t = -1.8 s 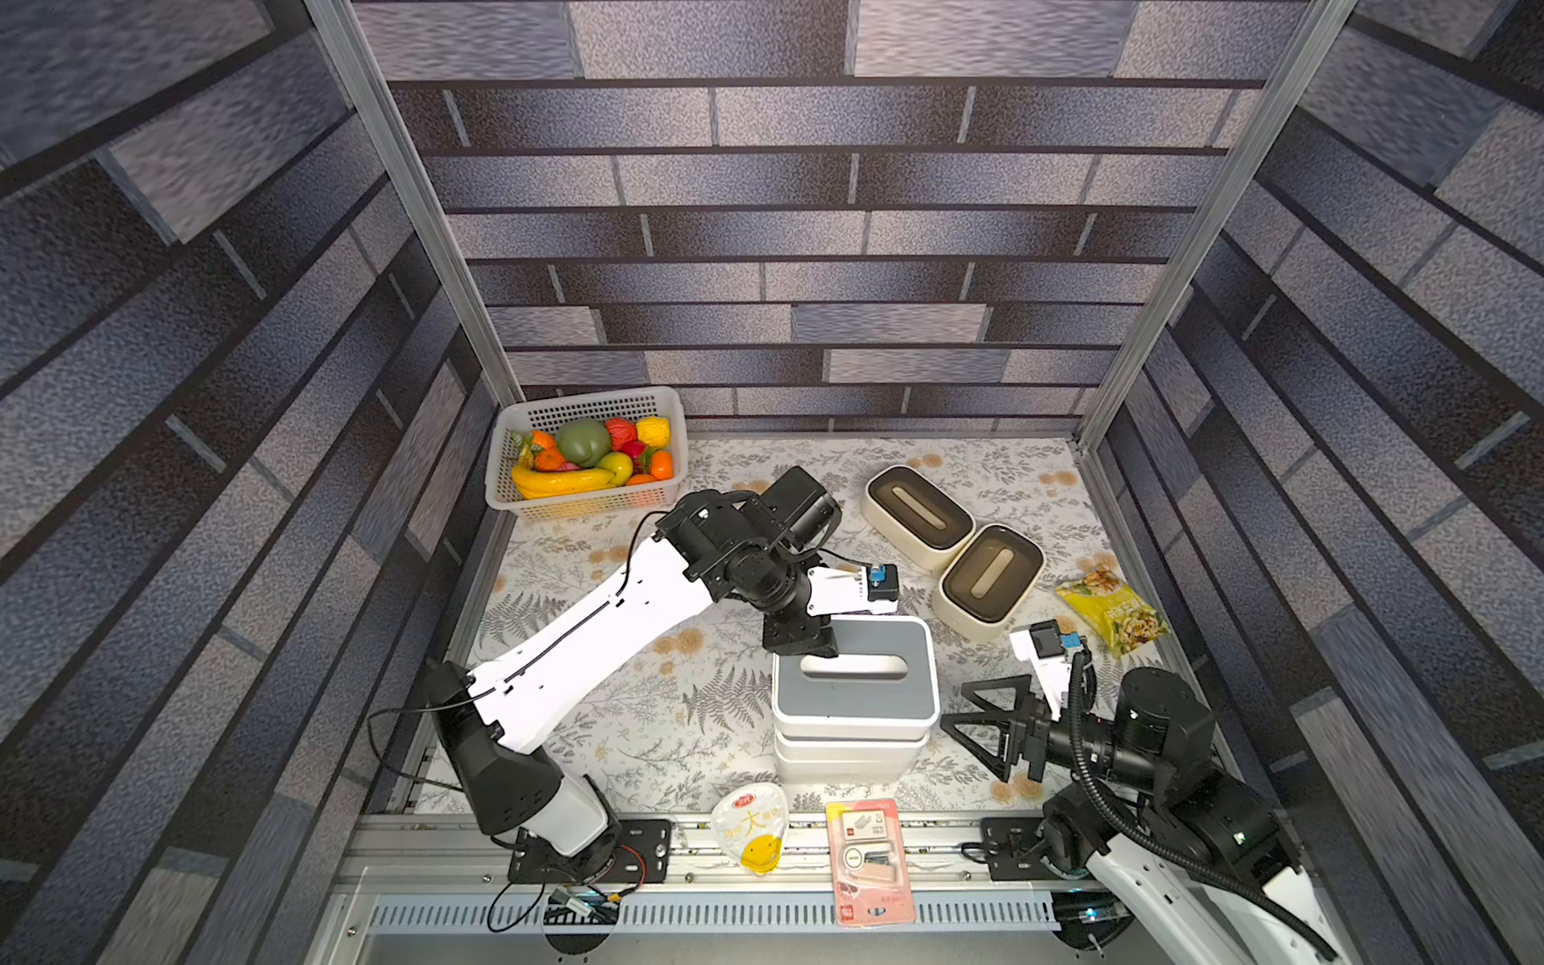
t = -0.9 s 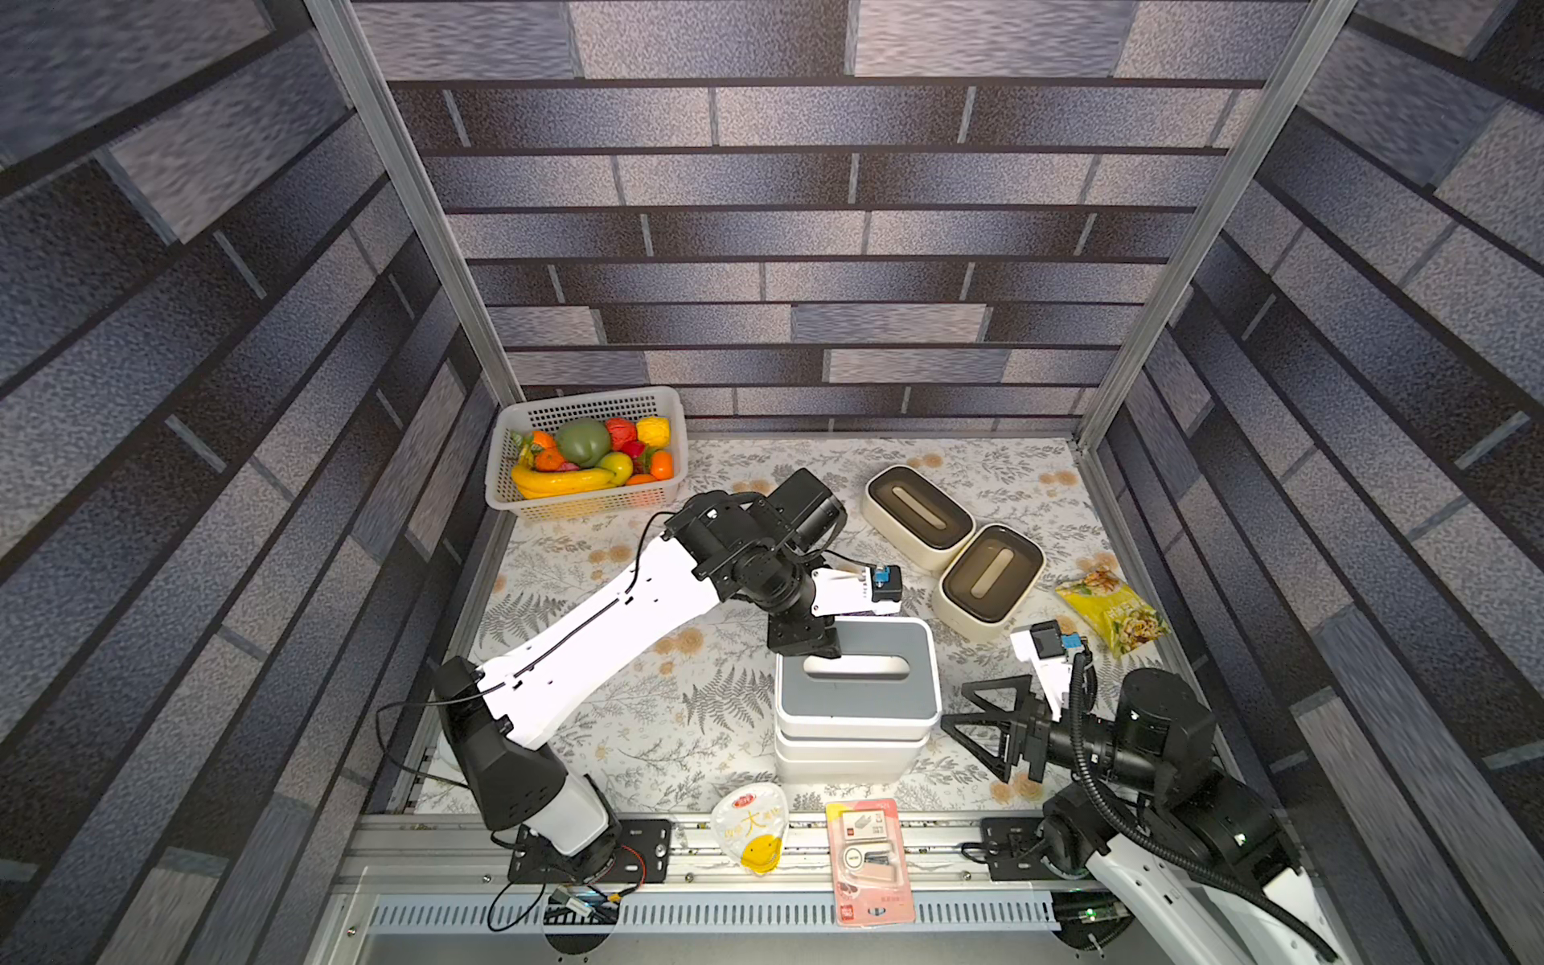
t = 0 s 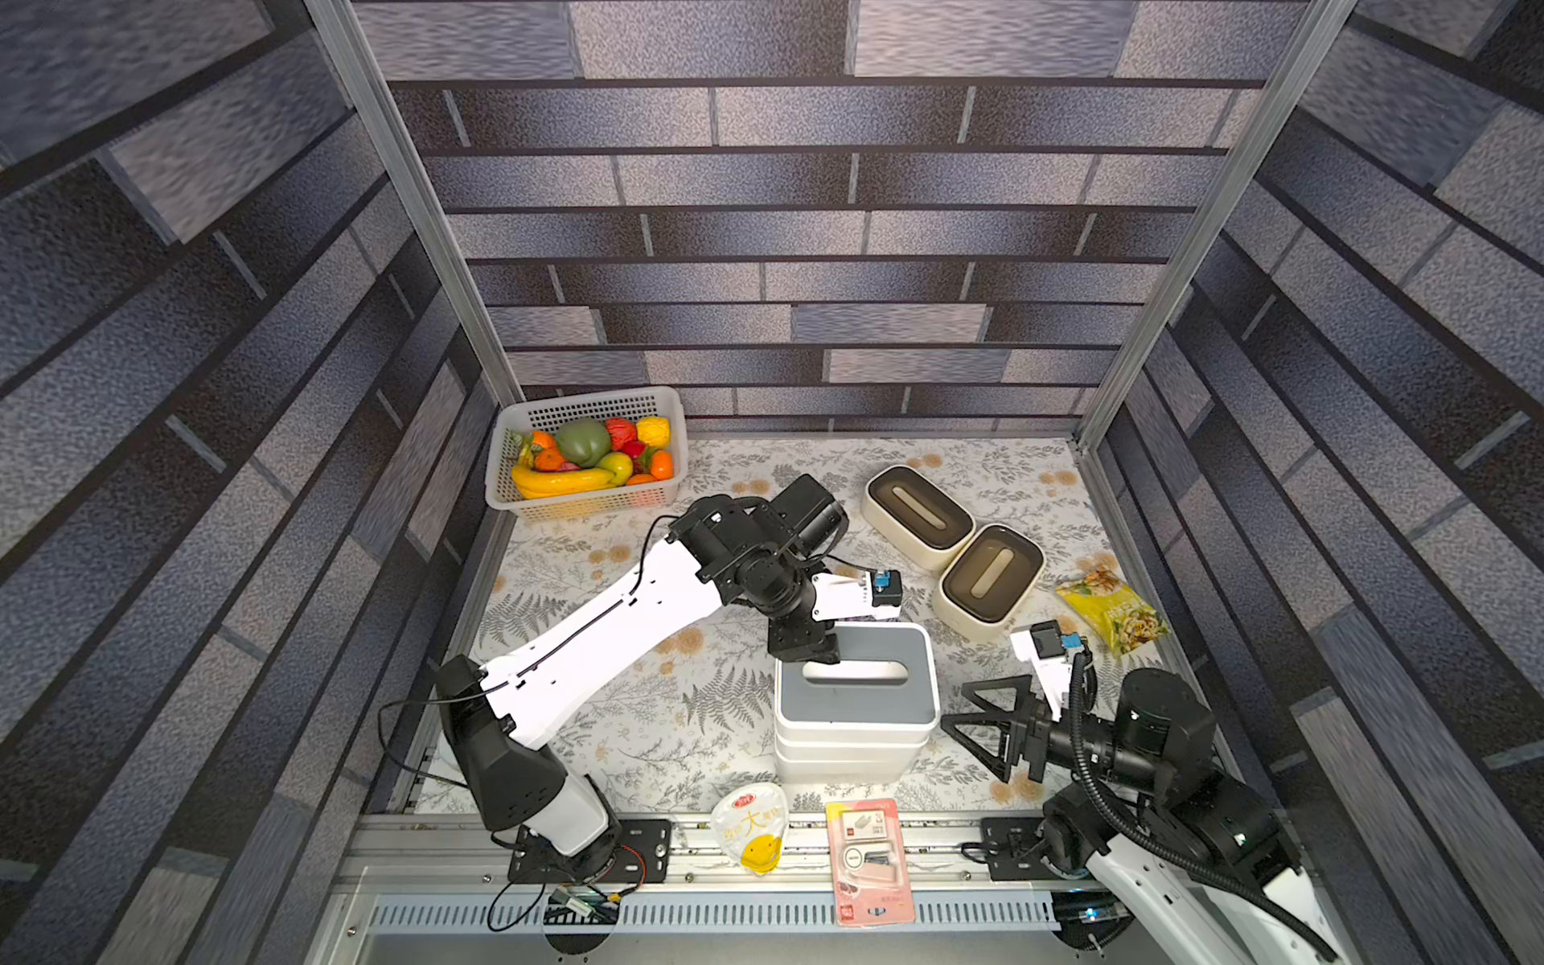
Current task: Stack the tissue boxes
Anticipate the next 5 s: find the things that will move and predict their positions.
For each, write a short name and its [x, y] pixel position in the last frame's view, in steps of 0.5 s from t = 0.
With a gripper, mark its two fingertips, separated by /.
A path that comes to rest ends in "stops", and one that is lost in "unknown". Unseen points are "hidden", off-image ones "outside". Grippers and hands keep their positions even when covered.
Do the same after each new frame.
robot's left gripper: [834, 623]/[835, 662] [835, 621]/[836, 661] [835, 621]/[836, 661] [835, 620]/[837, 662] [836, 618]/[838, 662] [836, 615]/[838, 661] [840, 602]/[842, 655] [835, 586]/[839, 671] [792, 569]/[821, 649] [709, 510]/[761, 500] [709, 531]/[762, 519]
robot's right gripper: [941, 720]/[960, 690] [941, 720]/[960, 690] [940, 720]/[960, 690] [940, 719]/[960, 690] [940, 719]/[960, 690] [940, 720]/[960, 690] [942, 718]/[962, 689] [954, 700]/[977, 670] [950, 661]/[986, 640] [923, 550]/[984, 535] [910, 508]/[958, 496]

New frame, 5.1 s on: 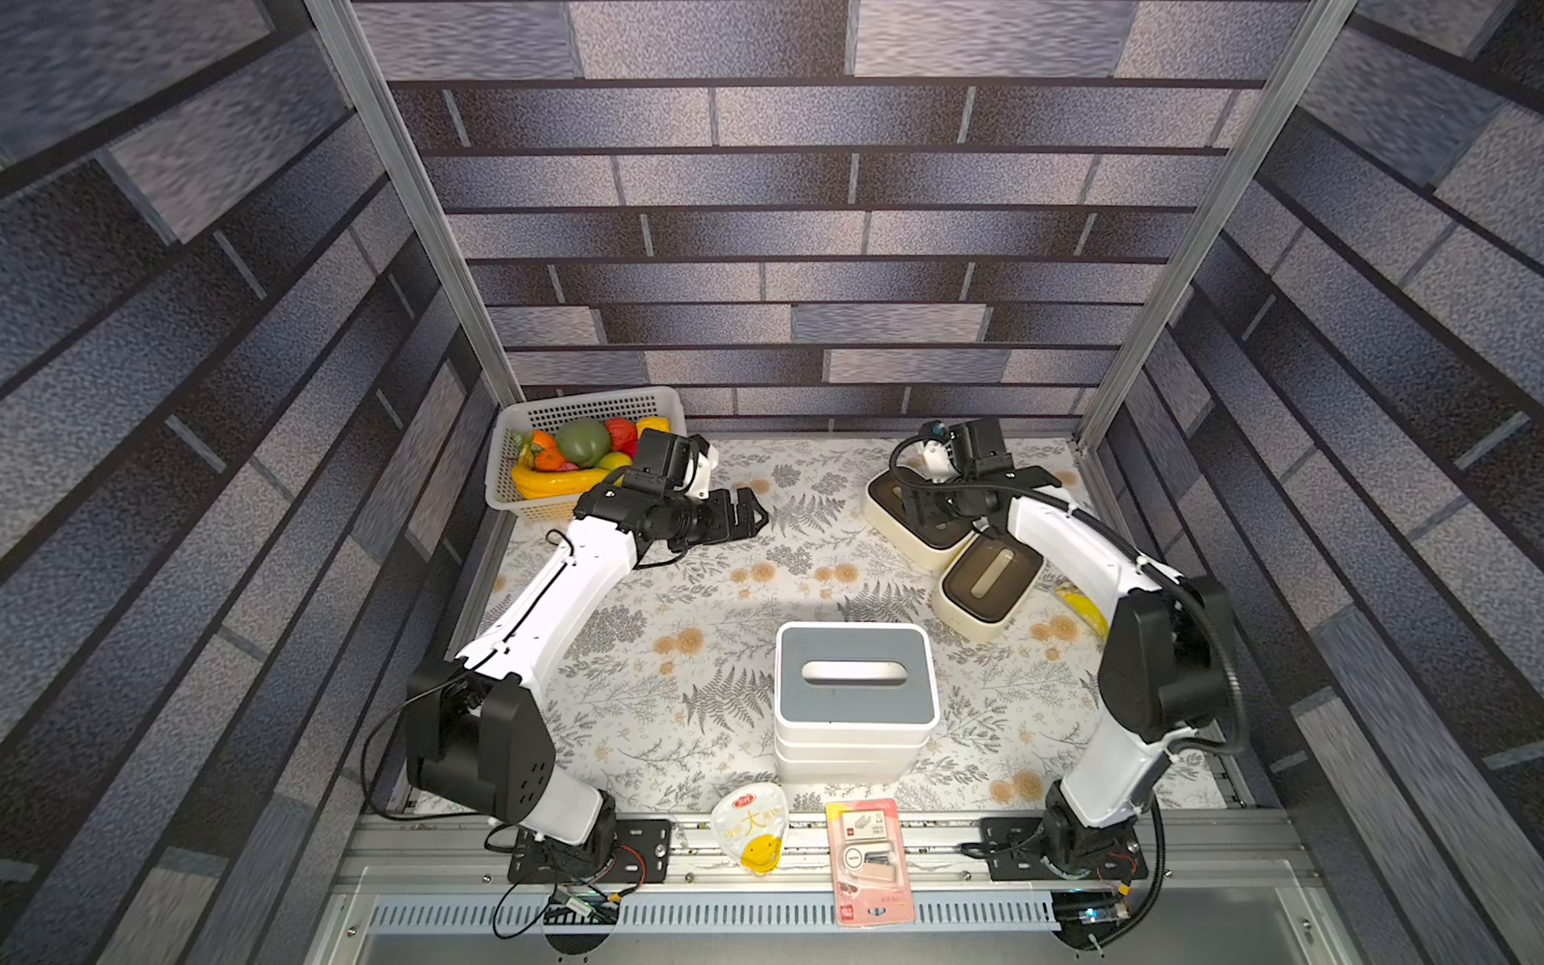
cream tissue box with brown lid: [917, 519] [917, 519] [917, 519] [917, 521] [920, 514] [937, 506] [958, 512] [963, 514] [944, 521] [912, 536] [894, 559]
robot's left gripper: [712, 528]/[765, 517] [716, 528]/[767, 517] [717, 531]/[768, 519] [720, 531]/[770, 519] [710, 525]/[757, 506] [714, 514]/[758, 493] [737, 524]/[783, 510] [739, 574]/[778, 572] [742, 611]/[770, 618] [720, 665]/[747, 677] [702, 678]/[733, 690]
robot's right gripper: [902, 505]/[945, 492] [891, 516]/[924, 503] [893, 526]/[922, 514] [893, 526]/[918, 516] [890, 520]/[912, 511] [906, 505]/[930, 493] [932, 523]/[958, 508] [938, 529]/[962, 512] [924, 550]/[945, 527] [902, 575]/[916, 545] [883, 596]/[891, 561]

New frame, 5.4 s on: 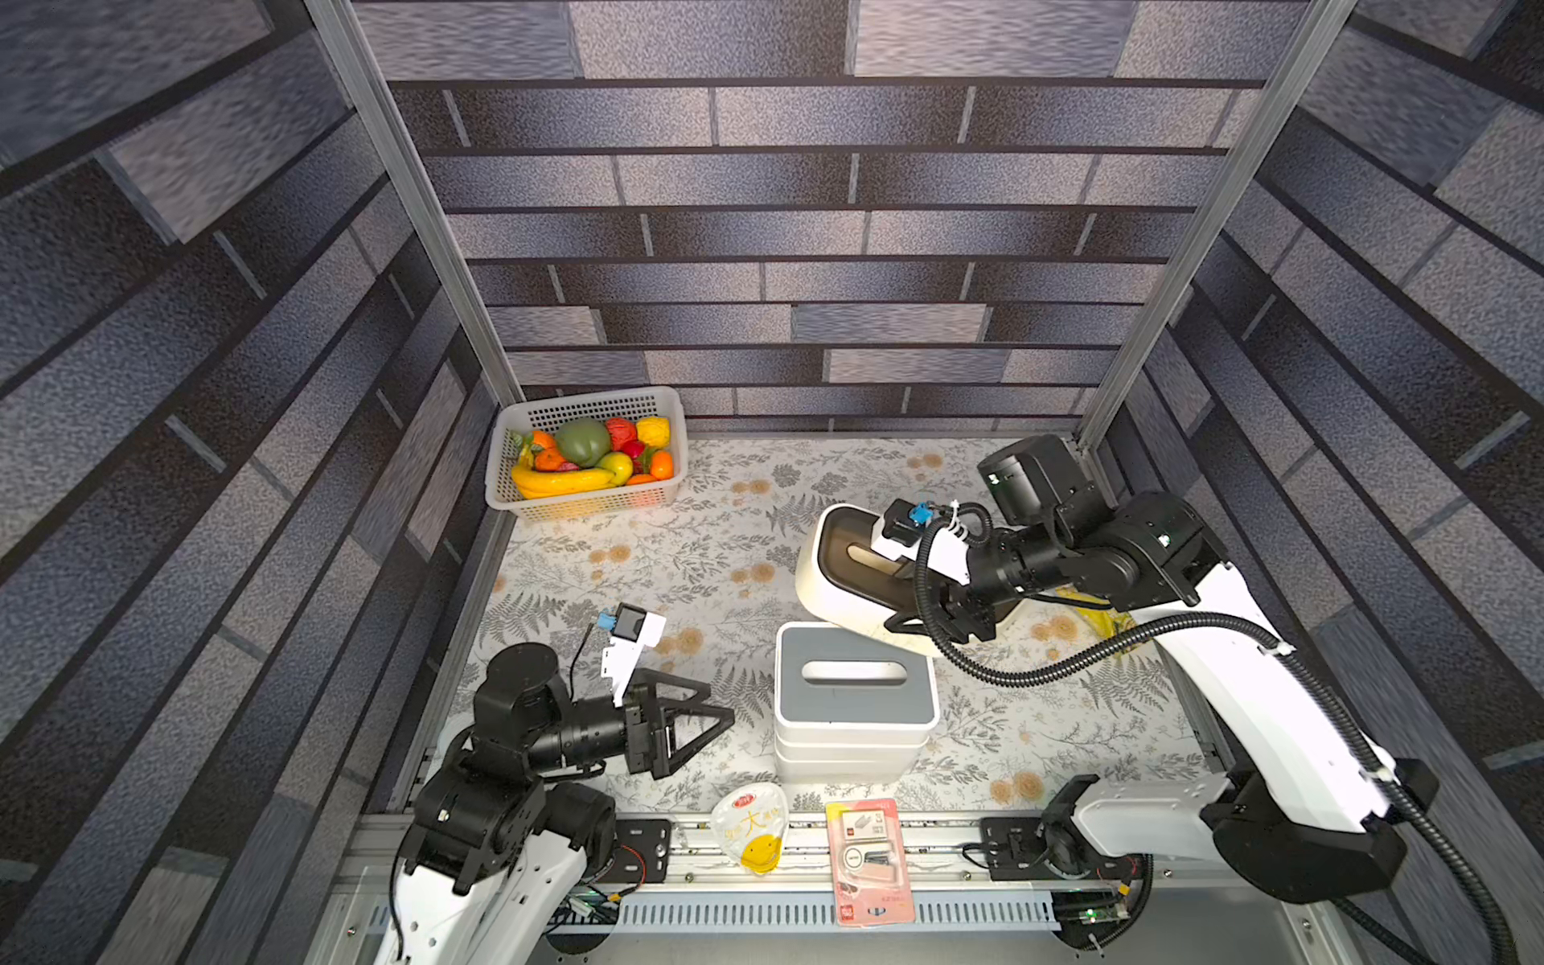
cream tissue box with brown lid: [885, 581] [880, 604] [871, 633] [871, 642] [870, 648] [867, 653] stops
robot's left gripper: [711, 691]/[734, 716] [700, 695]/[719, 744] [699, 685]/[719, 727] stops
robot's right gripper: [889, 625]/[892, 587] [893, 650]/[891, 608] [882, 683]/[877, 639] [880, 693]/[874, 648] [877, 702]/[871, 656] [870, 704]/[865, 659] stops

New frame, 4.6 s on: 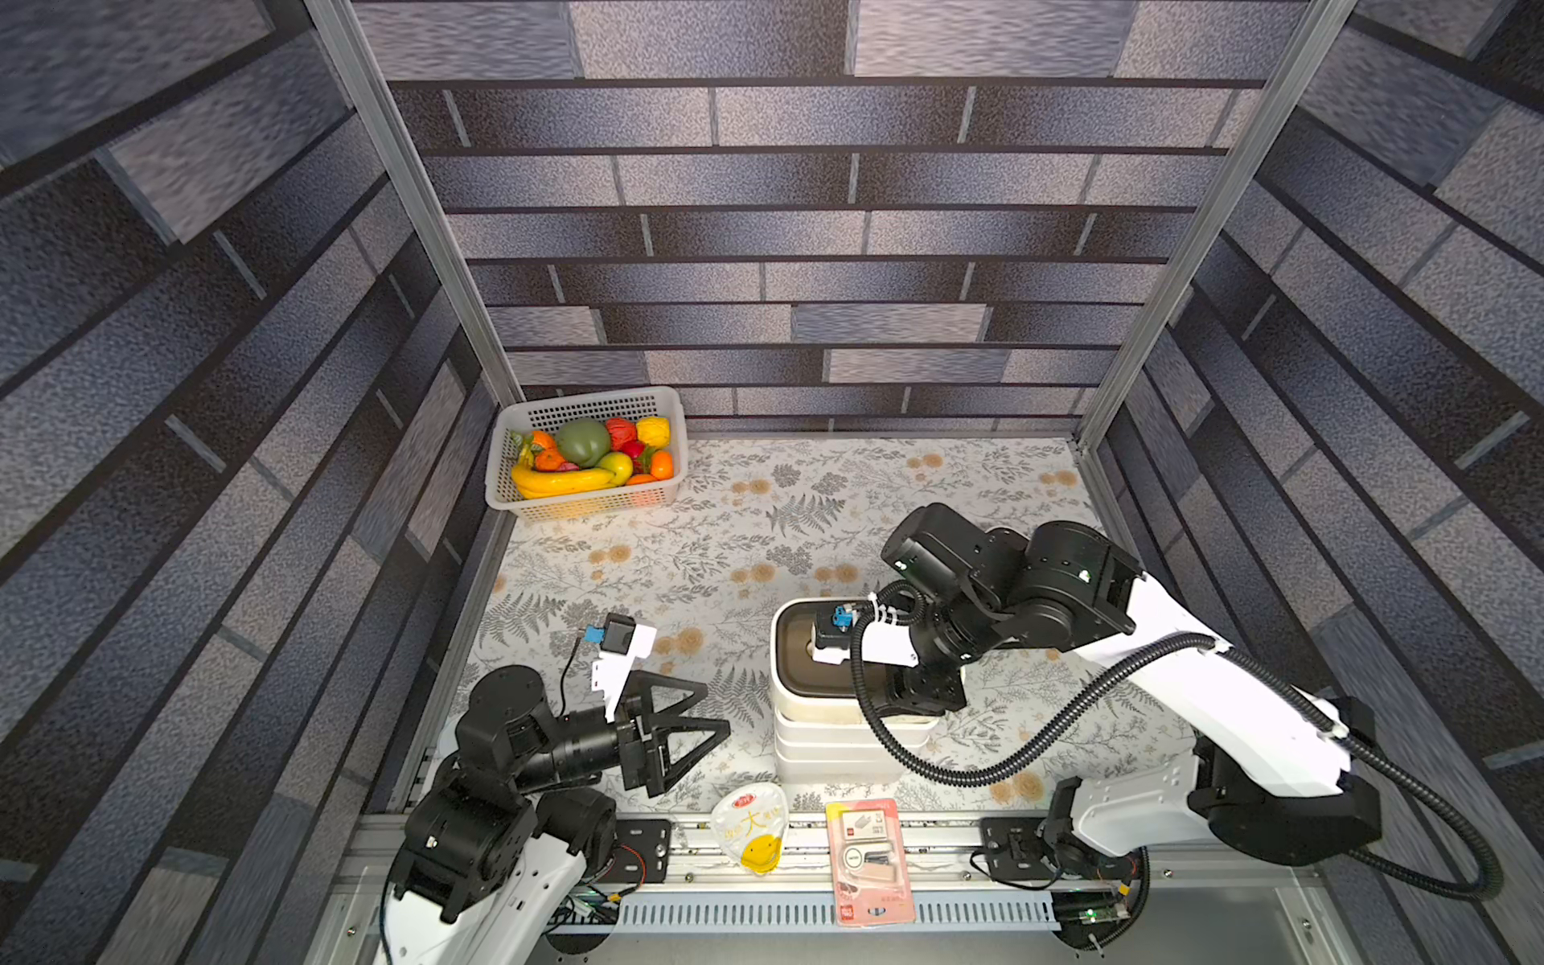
robot's left gripper: [708, 691]/[730, 727] [709, 692]/[730, 729] [708, 694]/[731, 730] [708, 694]/[731, 729] [708, 695]/[731, 731] [708, 695]/[731, 731] [709, 695]/[732, 730] [709, 695]/[733, 730] [709, 695]/[733, 730] [712, 693]/[736, 724] [707, 634]/[739, 660]
robot's right gripper: [869, 712]/[864, 667] [868, 713]/[863, 667] [864, 715]/[858, 662] [865, 717]/[859, 666] [861, 718]/[855, 669] [857, 722]/[850, 664] [863, 724]/[856, 657] [861, 722]/[854, 659] [860, 719]/[855, 655] [858, 696]/[856, 621] [879, 559]/[918, 506]

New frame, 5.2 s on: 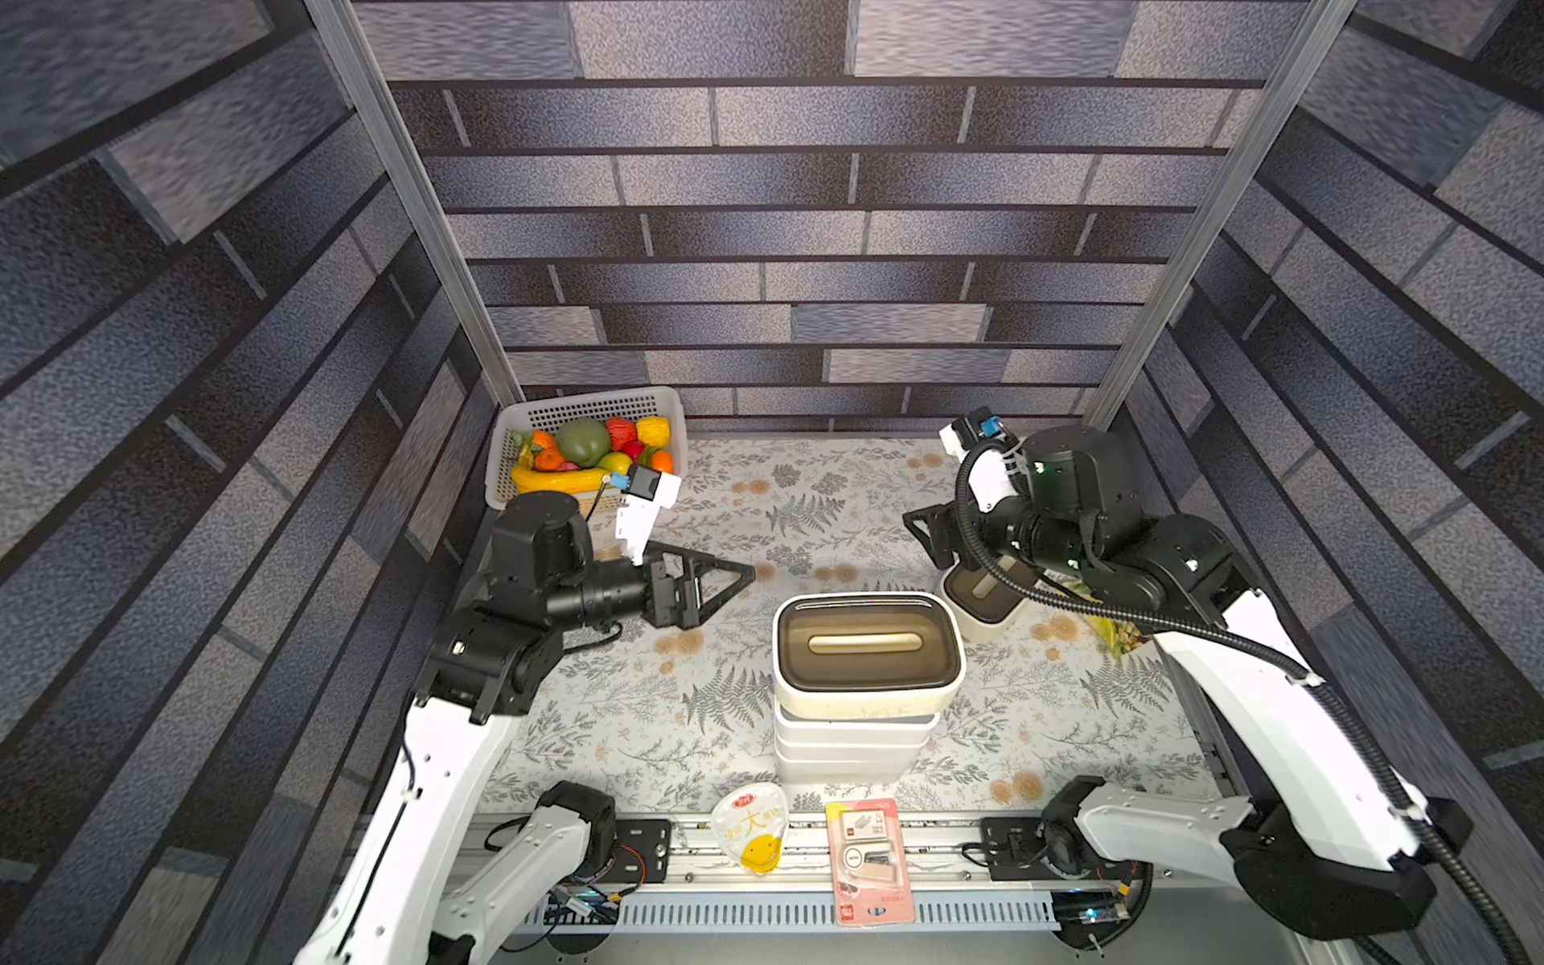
cream tissue box with brown lid: [989, 584] [989, 584] [989, 583] [989, 582] [987, 579] [985, 555] [982, 523] [978, 485] [969, 466] [940, 492] [925, 528]
robot's left gripper: [714, 560]/[752, 572] [703, 515]/[747, 507] [700, 525]/[751, 522] [699, 533]/[754, 536] [697, 532]/[752, 536] [695, 531]/[750, 535] [694, 525]/[752, 539] [683, 537]/[744, 565] [698, 606]/[743, 653] [716, 621]/[747, 683] [714, 624]/[743, 691]
robot's right gripper: [909, 516]/[963, 489] [983, 552]/[1033, 572] [998, 569]/[1039, 603] [994, 579]/[1026, 605] [995, 586]/[1021, 604] [991, 564]/[1021, 575] [995, 525]/[1027, 529] [994, 482]/[1026, 482] [986, 461]/[1017, 457] [962, 483]/[987, 468] [948, 526]/[966, 498]

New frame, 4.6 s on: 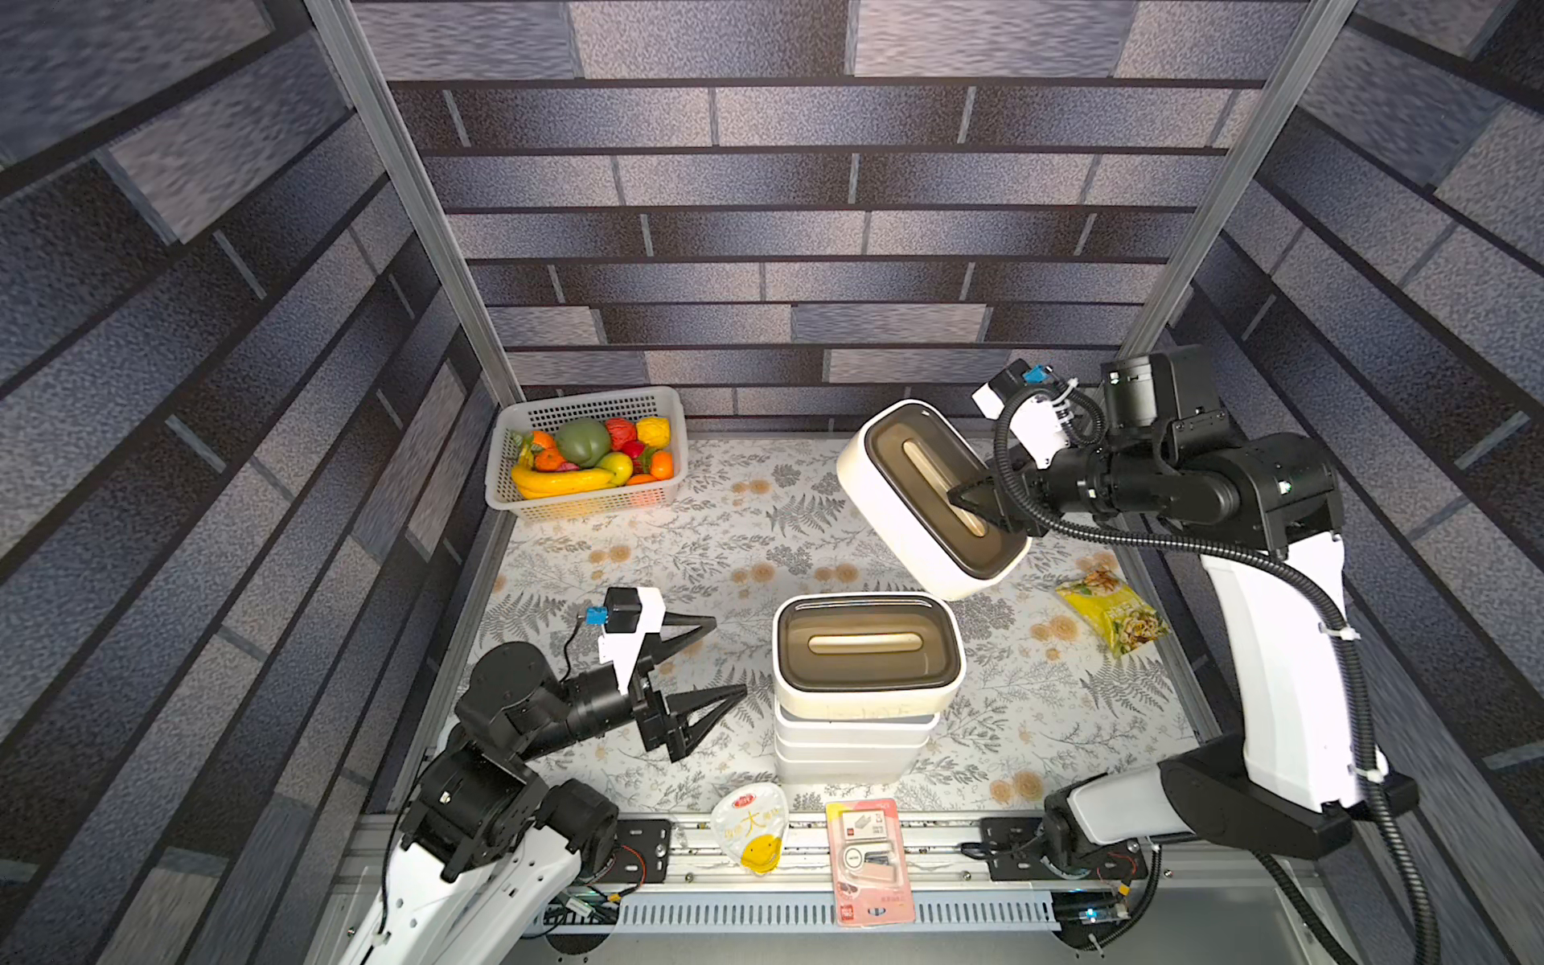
cream tissue box with brown lid: [934, 499] [923, 536] [910, 562] [904, 568] [898, 577] [893, 598] [890, 608] [883, 614] [872, 619] [866, 626] [864, 630]
robot's left gripper: [717, 623]/[746, 687] [710, 621]/[741, 686] [712, 617]/[740, 686] [713, 617]/[739, 687] [715, 619]/[740, 690] [715, 619]/[740, 689] [715, 619]/[740, 689] [715, 619]/[740, 689] [712, 618]/[740, 684] [697, 606]/[736, 656] [694, 602]/[736, 647]
robot's right gripper: [956, 493]/[980, 473] [944, 534]/[961, 505] [930, 553]/[939, 520] [924, 562]/[928, 525] [914, 564]/[914, 524] [910, 585]/[907, 544] [905, 593]/[901, 552] [897, 598]/[892, 557] [880, 600]/[874, 560] [871, 606]/[865, 566] [870, 609]/[864, 569]

